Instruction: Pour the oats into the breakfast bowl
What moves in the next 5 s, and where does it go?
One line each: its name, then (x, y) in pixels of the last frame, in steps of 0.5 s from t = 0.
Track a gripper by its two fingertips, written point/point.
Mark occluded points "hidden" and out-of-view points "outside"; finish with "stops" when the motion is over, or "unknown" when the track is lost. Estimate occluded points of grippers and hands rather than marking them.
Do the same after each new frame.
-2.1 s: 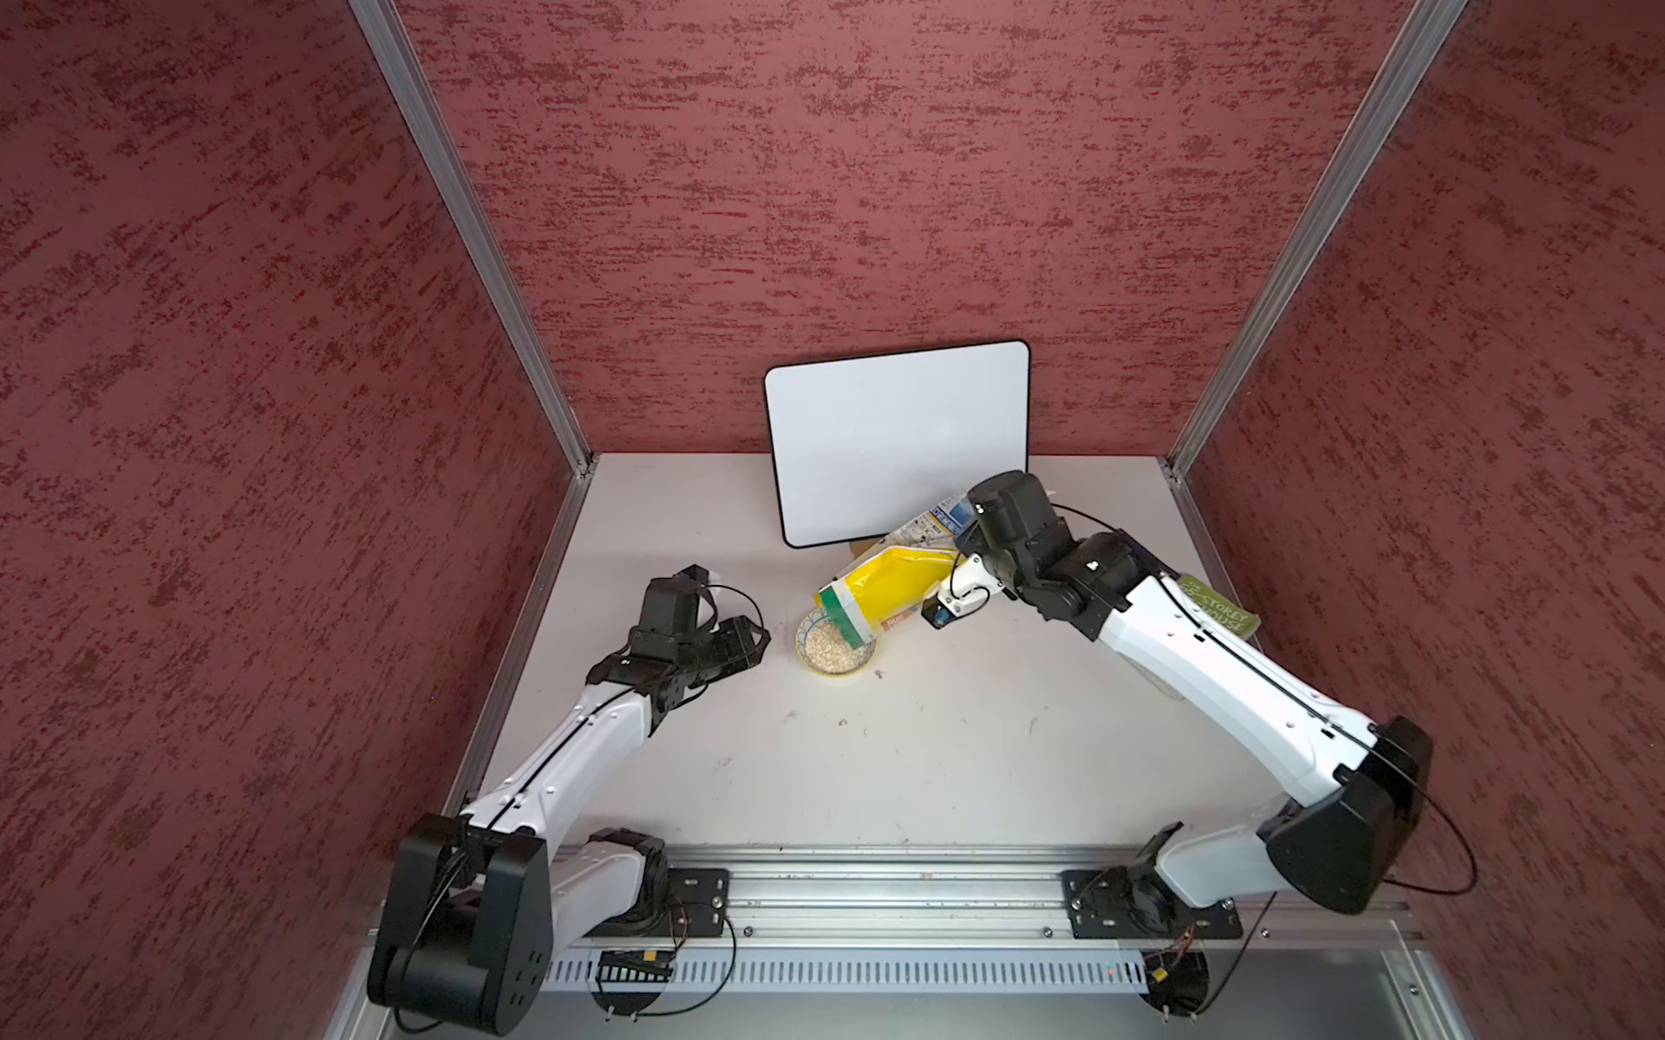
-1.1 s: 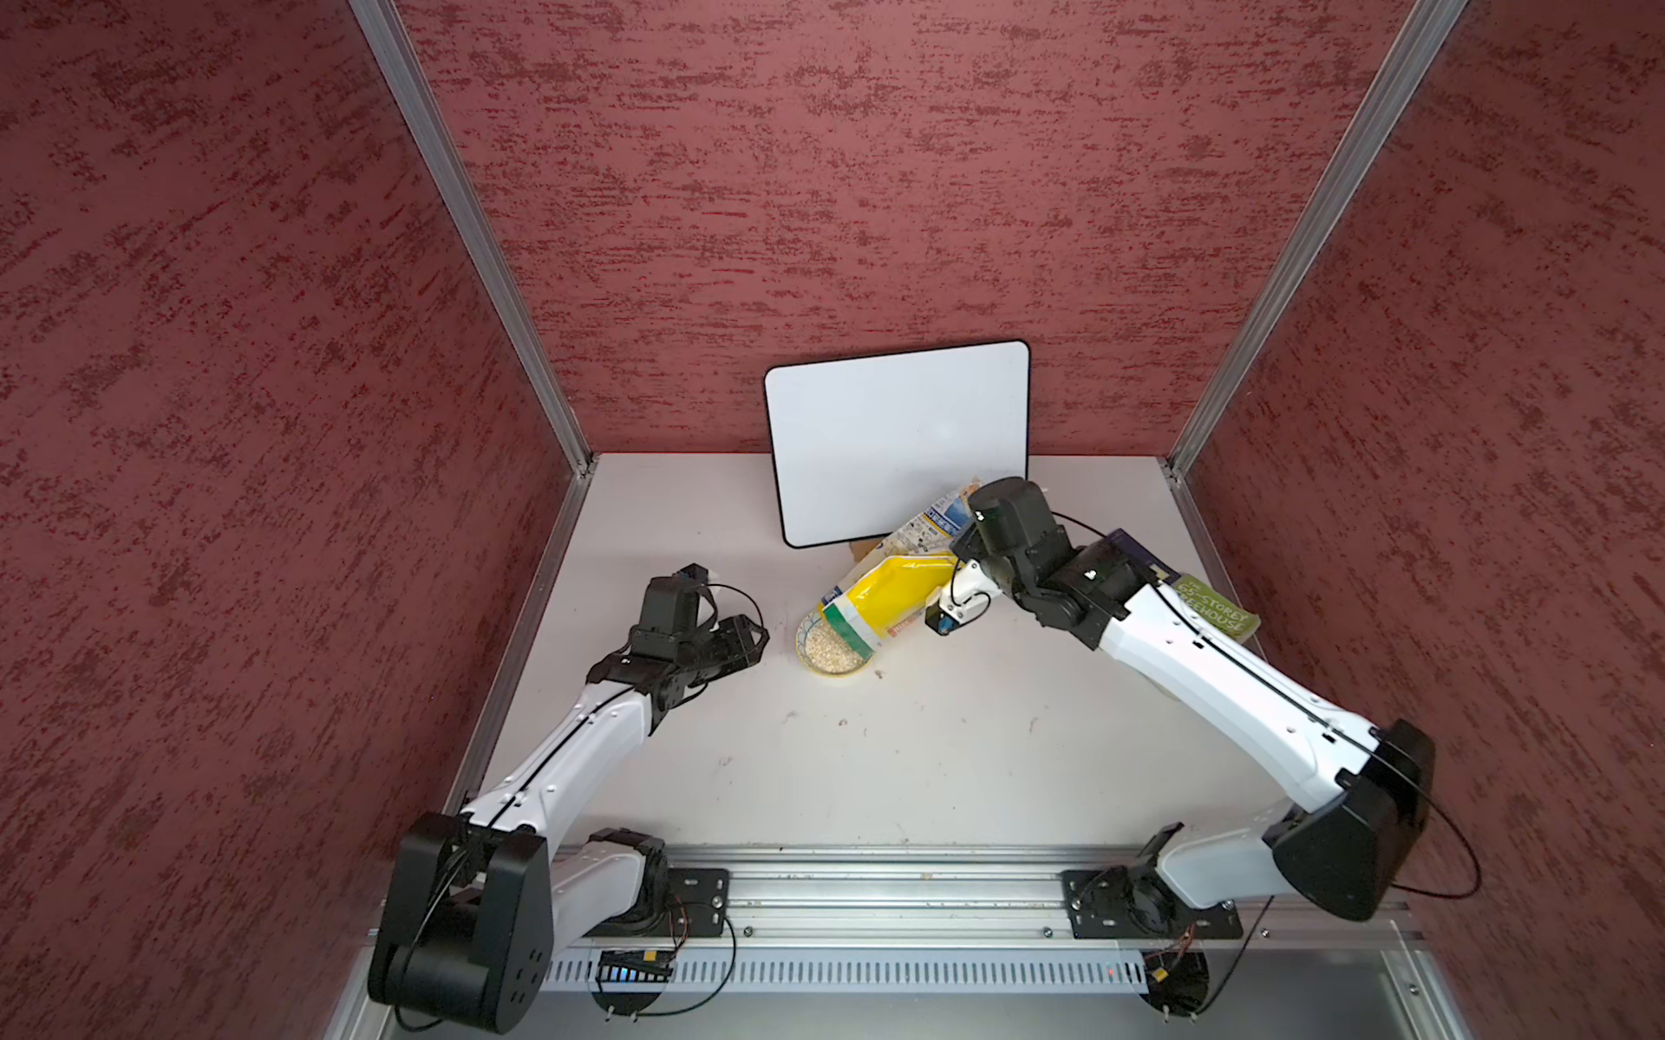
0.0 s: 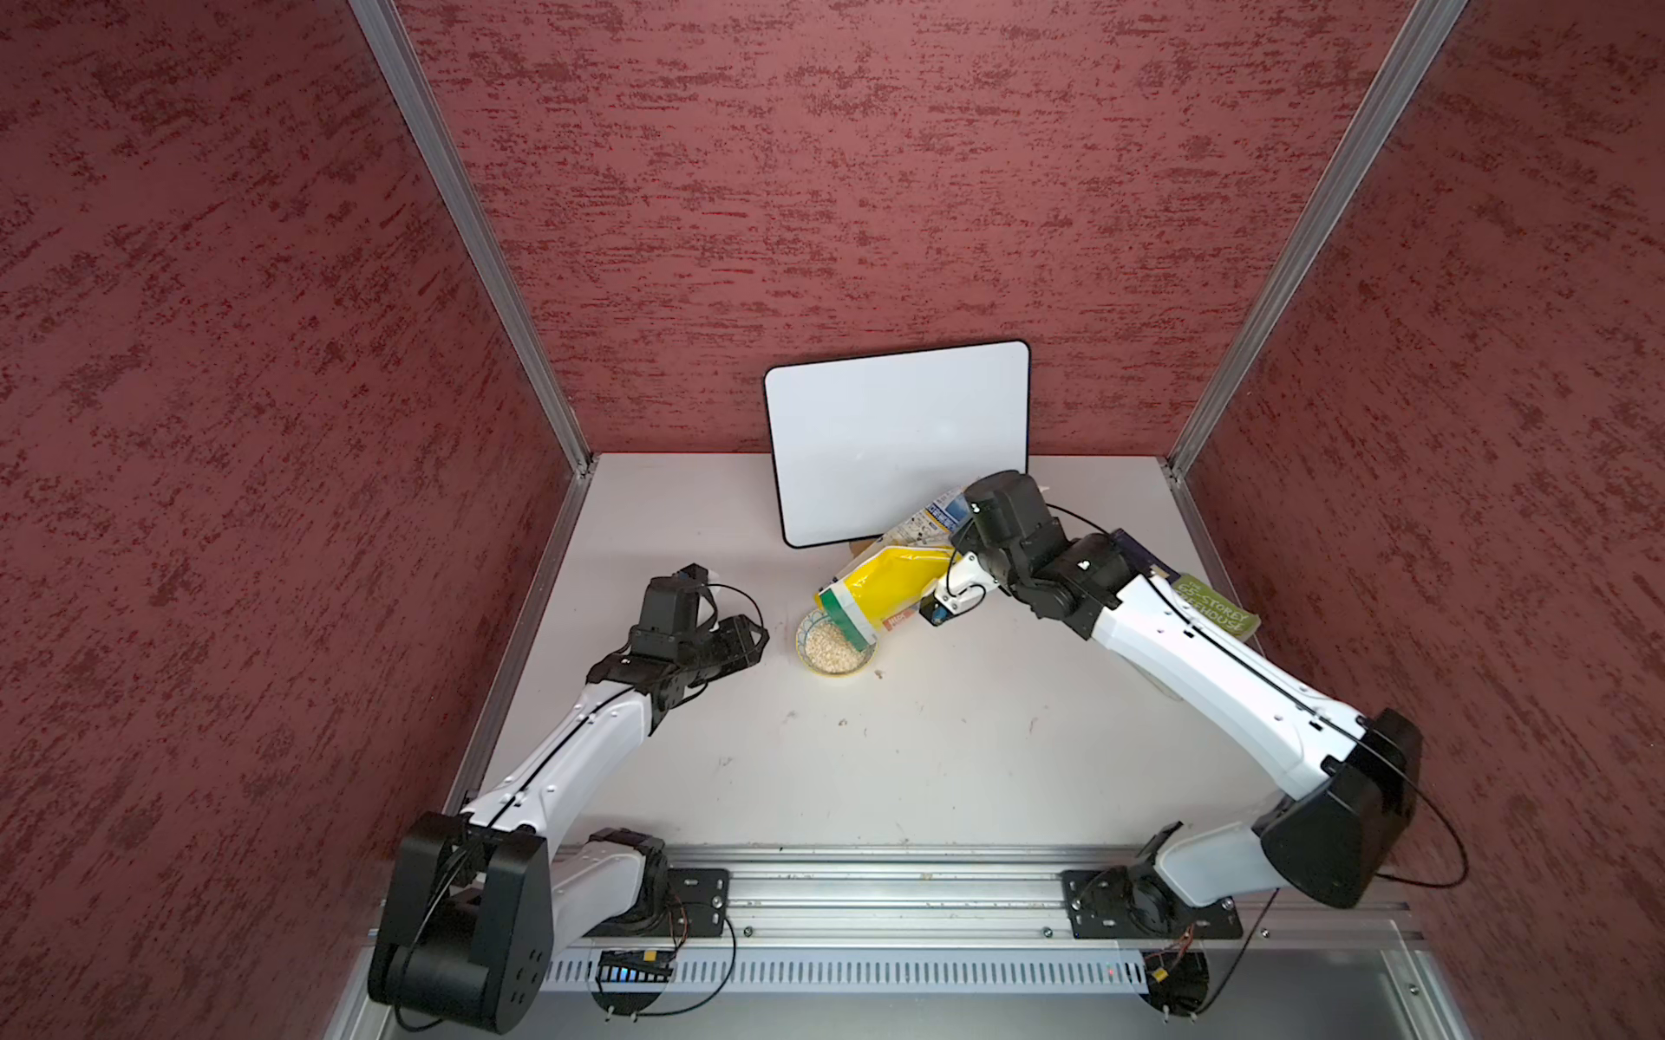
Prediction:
yellow bag of oats: (895, 569) (895, 567) (898, 567) (900, 571) (902, 568) (915, 573) (925, 577) (926, 598) stops
robot's left gripper: (743, 645)/(766, 636) (743, 645)/(767, 636) (744, 646)/(767, 637) (745, 644)/(768, 635) (746, 644)/(768, 635) (743, 640)/(766, 631) (742, 616)/(766, 608) (746, 616)/(769, 610) (764, 607)/(786, 603) (780, 594)/(809, 600) (803, 607)/(827, 640)
robot's right gripper: (984, 531)/(976, 523) (984, 529)/(976, 521) (985, 528)/(977, 520) (988, 532)/(980, 524) (989, 533)/(981, 525) (1005, 549)/(1000, 539) (1018, 559)/(1014, 548) (1024, 591)/(1022, 580) (1003, 625)/(1003, 614) stops

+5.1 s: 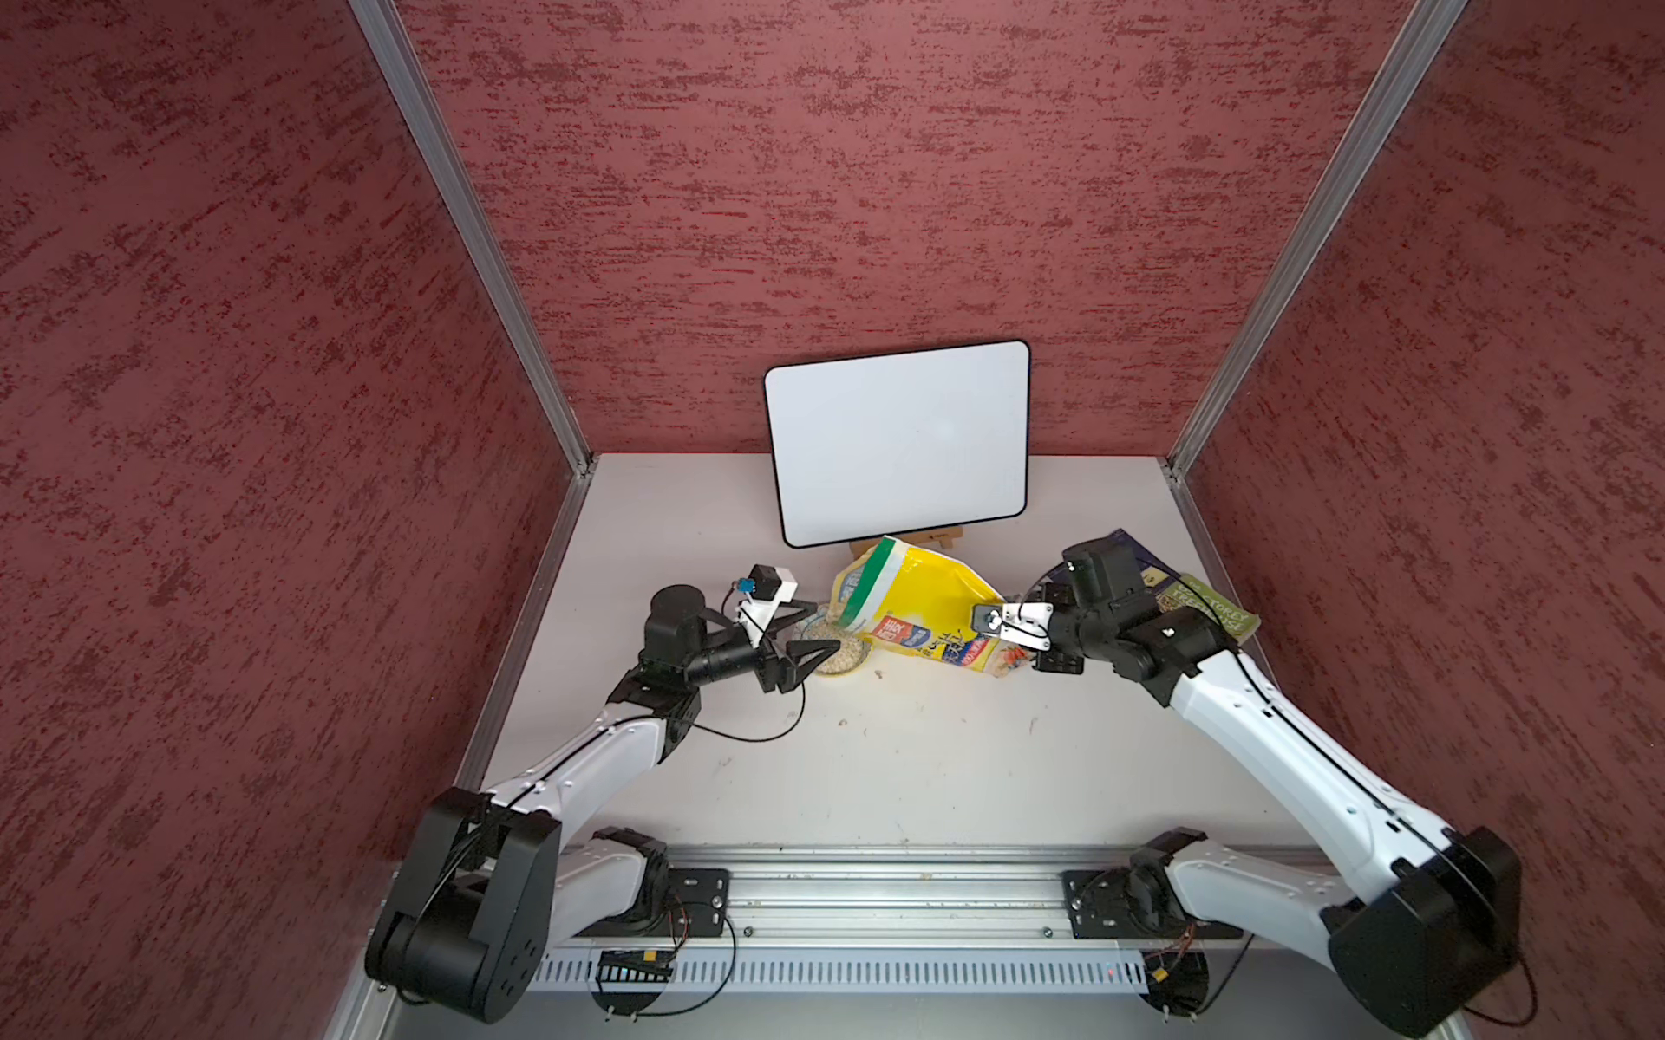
yellow bag of oats: (924, 608) (933, 609) (942, 610) (947, 610) (947, 608) (947, 606) (962, 617) stops
robot's left gripper: (817, 608)/(838, 644) (847, 608)/(857, 628) (859, 614)/(859, 614) (898, 602)/(899, 603) (928, 609)/(928, 610) (934, 606)/(934, 607) (938, 608)/(938, 609) (939, 609)/(939, 610) (888, 562)/(908, 613) (831, 522)/(851, 571) (882, 495)/(884, 536)
robot's right gripper: (1013, 627)/(1014, 615) (1013, 627)/(1014, 615) (1014, 629)/(1015, 618) (1016, 647)/(1020, 637) (994, 644)/(999, 634) (992, 641)/(1015, 602) (999, 604)/(1030, 548) (991, 594)/(994, 586) (1007, 614)/(1007, 613) stops

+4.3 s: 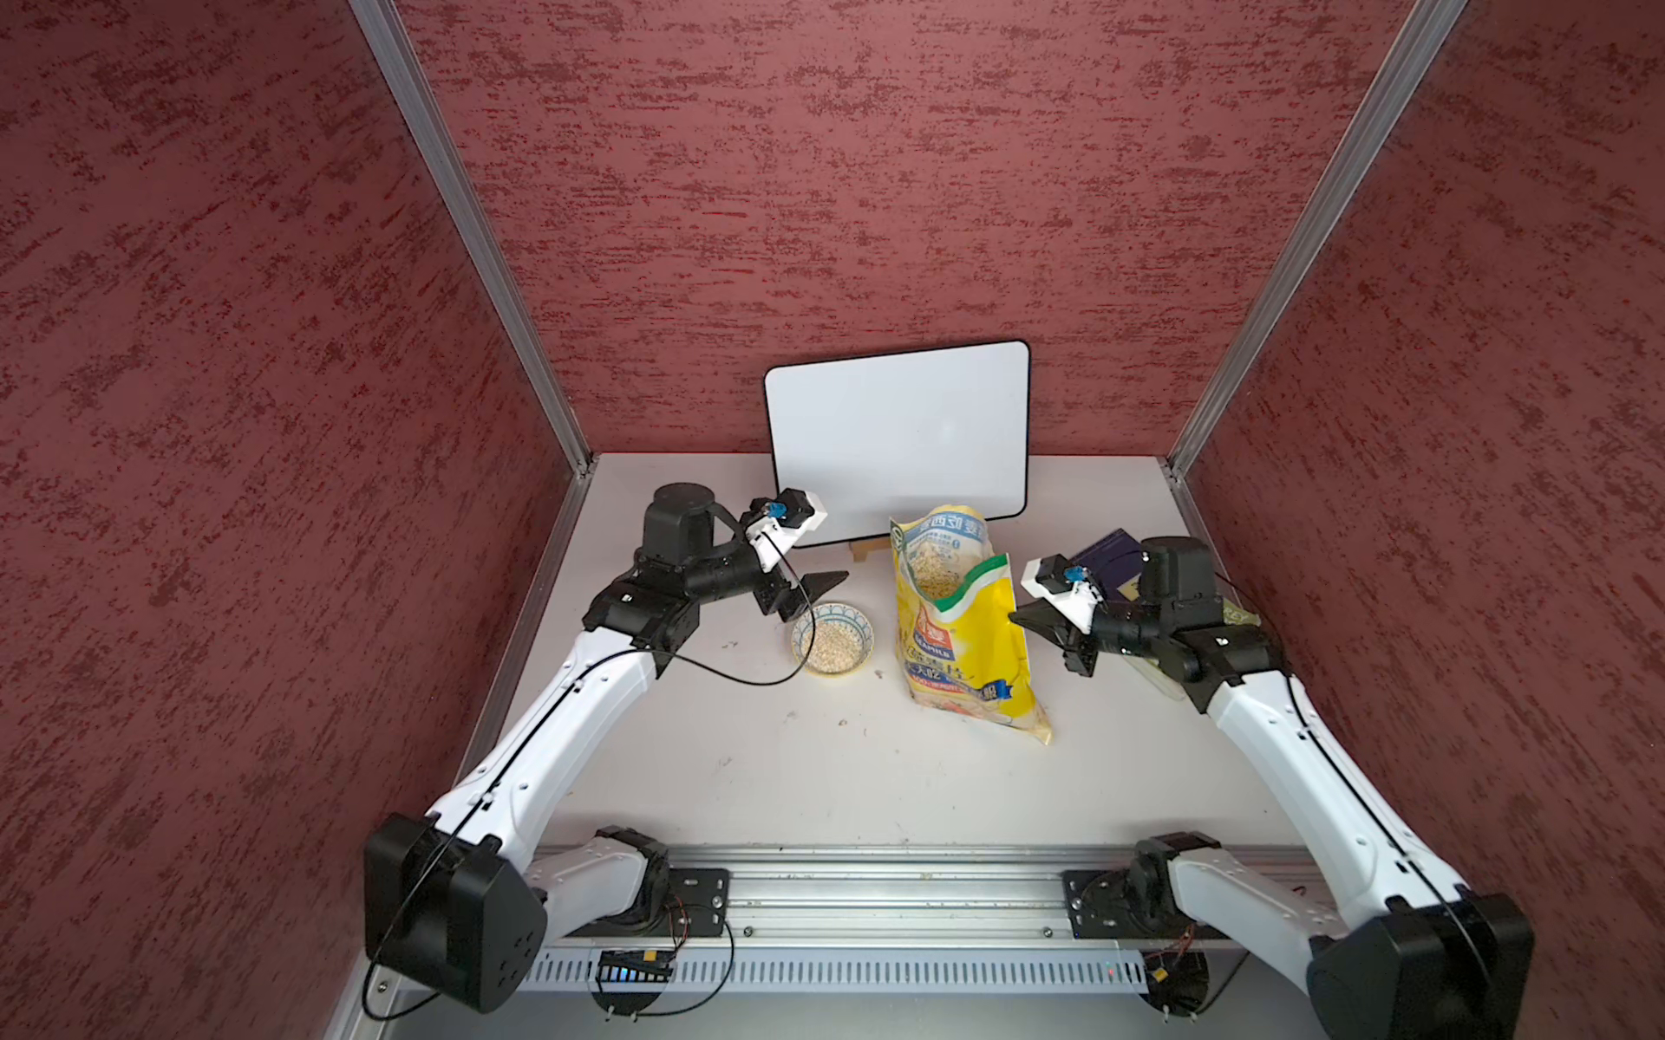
robot's left gripper: (817, 520)/(846, 576) (867, 498)/(874, 543) (910, 506)/(908, 542) (919, 539)/(919, 540) (870, 570)/(870, 571) (854, 597)/(854, 598) (870, 612)/(870, 613) (867, 613)/(868, 614) (860, 610)/(861, 612) (834, 617)/(835, 619) (831, 614)/(832, 615)
robot's right gripper: (1010, 616)/(1010, 616) (1011, 616)/(1012, 615) (1014, 615)/(1014, 614) (1017, 613)/(1018, 612) (1051, 600)/(1051, 599) (1065, 597)/(1065, 596) (1052, 606)/(1069, 580) (1035, 582)/(1070, 515) (1019, 556)/(1034, 521) (1046, 572)/(1046, 571) (1048, 591)/(1050, 588)

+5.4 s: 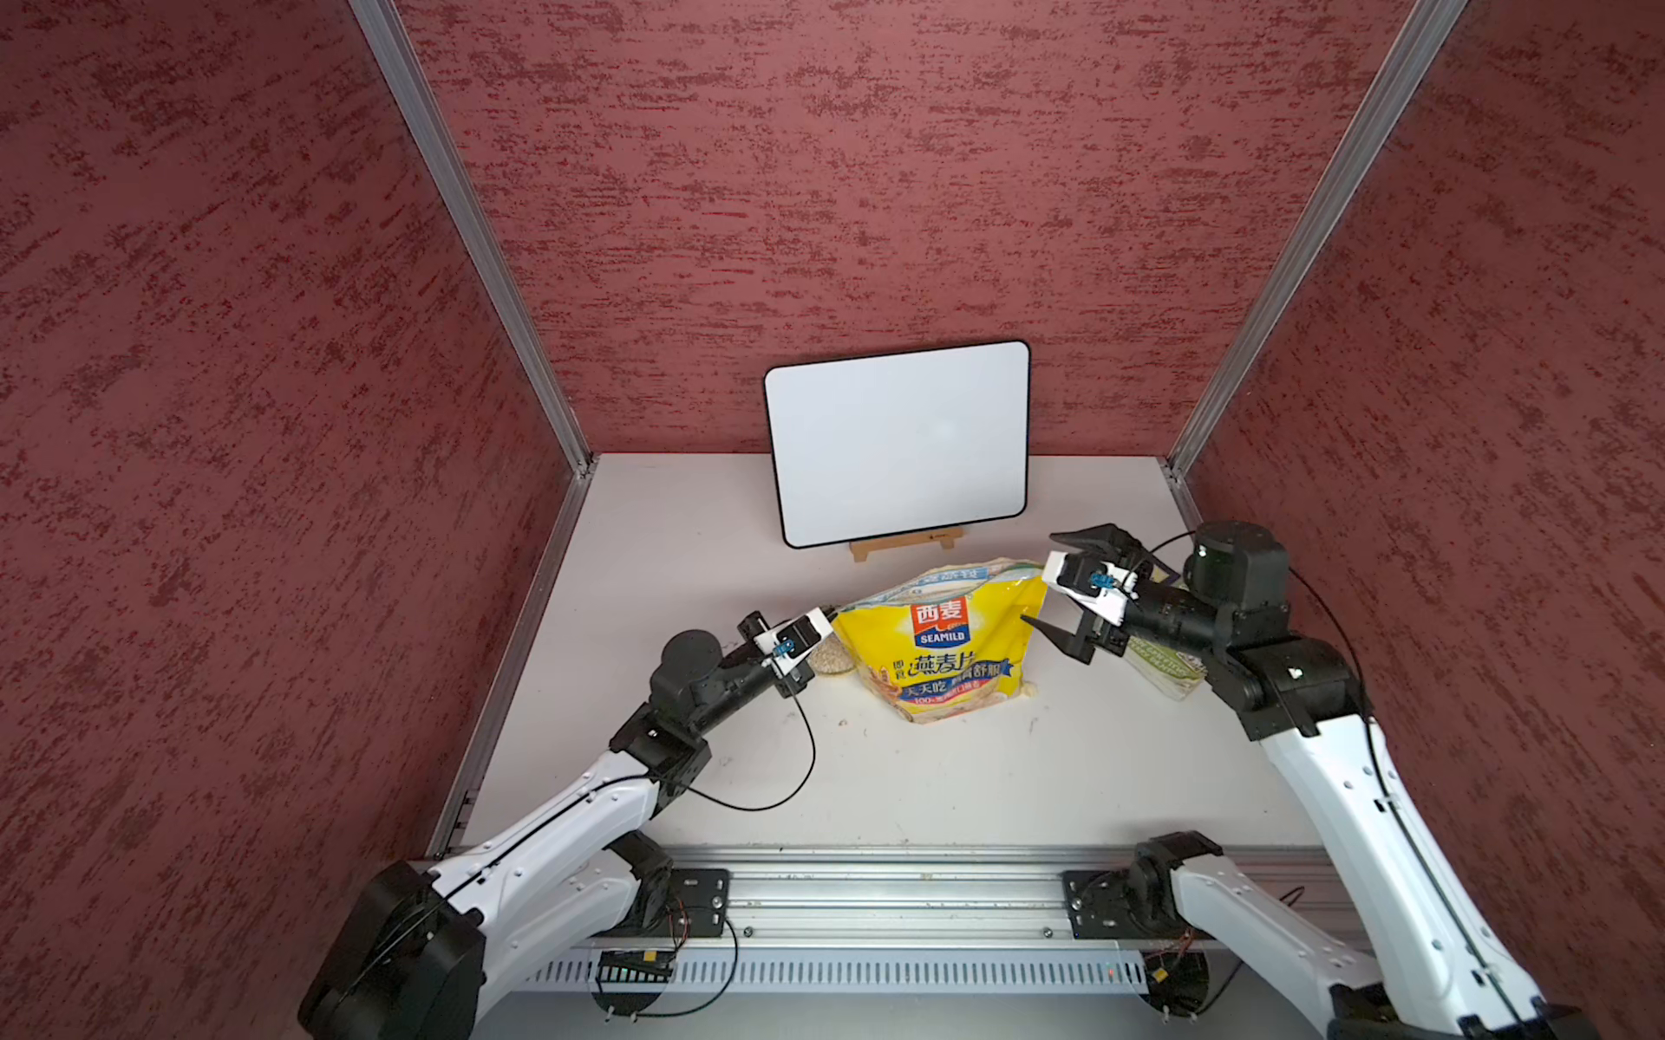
robot's left gripper: (833, 611)/(834, 612) (833, 612)/(834, 613) (834, 614)/(835, 615) (834, 614)/(835, 615) (837, 603)/(856, 636) (863, 603)/(869, 616) stops
robot's right gripper: (1022, 617)/(1050, 540) (967, 613)/(962, 537) (966, 581)/(962, 551) (964, 590)/(962, 576) (963, 585)/(962, 583) (964, 587)/(964, 585) (959, 600)/(955, 573) (932, 598)/(932, 597) (916, 601)/(916, 600) (896, 599)/(896, 598) (890, 601)/(889, 600)

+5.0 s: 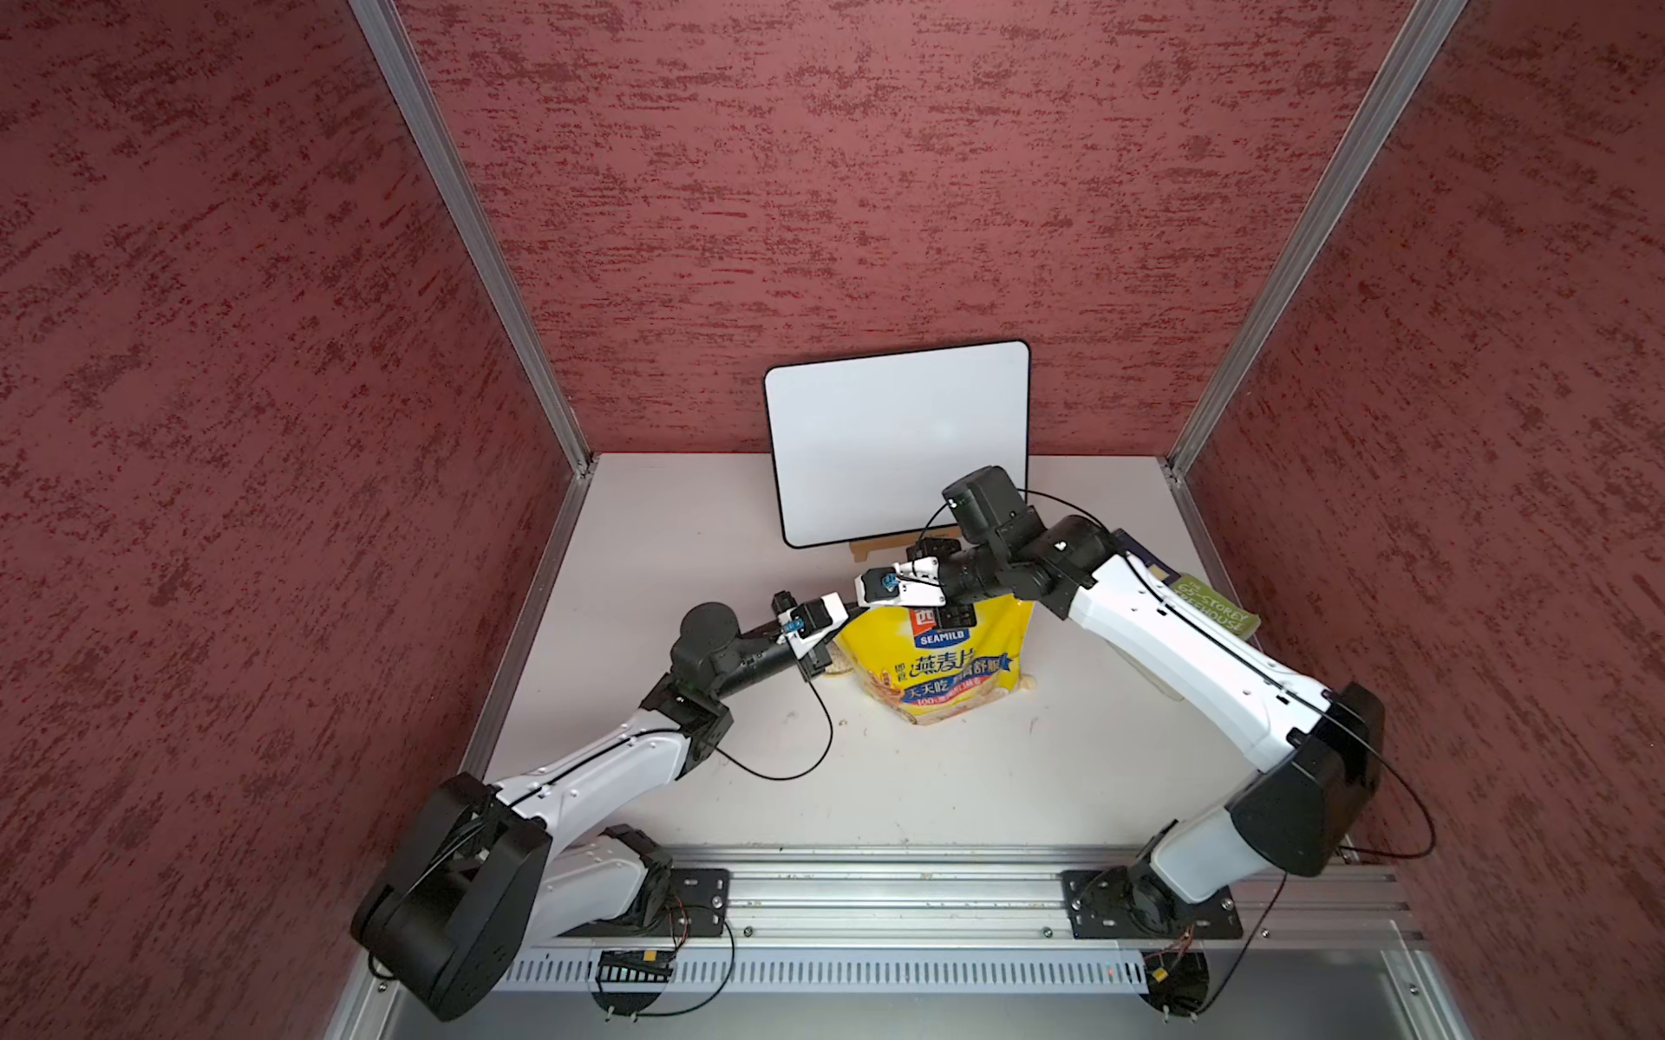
robot's left gripper: (867, 604)/(868, 606) (867, 606)/(867, 608) (865, 607)/(866, 609) (864, 609)/(864, 611) (862, 610)/(862, 611) (858, 610)/(859, 612) (850, 584)/(869, 624) (879, 567)/(891, 595) (889, 583)/(889, 585) stops
robot's right gripper: (890, 601)/(889, 600) (907, 597)/(906, 593) (937, 583)/(937, 582) (955, 581)/(954, 570) (974, 568)/(973, 564) (993, 558)/(993, 556) (1018, 565)/(1018, 563) (1013, 564)/(1013, 562) (977, 592)/(976, 552) (924, 586)/(924, 586) (912, 588)/(912, 586)

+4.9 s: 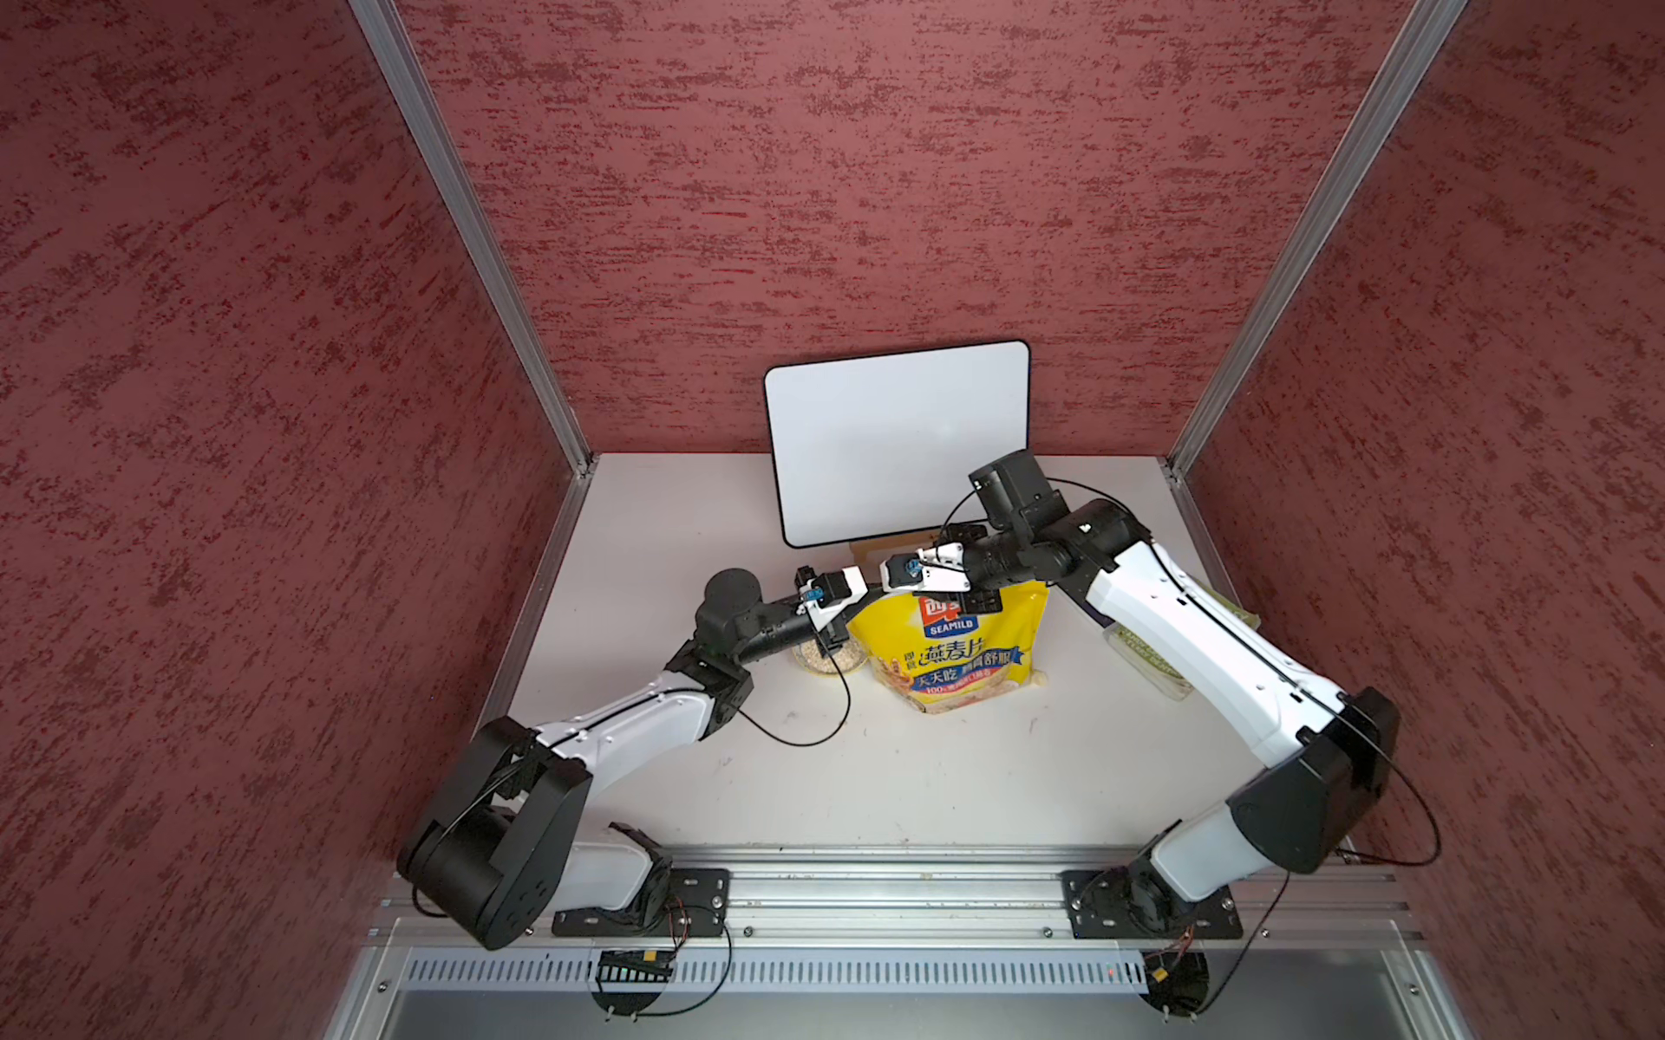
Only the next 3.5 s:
robot's left gripper: (888, 587)/(889, 588) (875, 562)/(892, 599) (783, 530)/(841, 588) (598, 614)/(675, 594) (589, 639)/(659, 613) (627, 612)/(693, 601) (642, 576)/(705, 571) (642, 577)/(703, 572)
robot's right gripper: (917, 594)/(915, 580) (921, 598)/(917, 552) (1007, 566)/(1056, 496) (1105, 601)/(1186, 597) (1066, 628)/(1134, 629) (1061, 585)/(1125, 587) stops

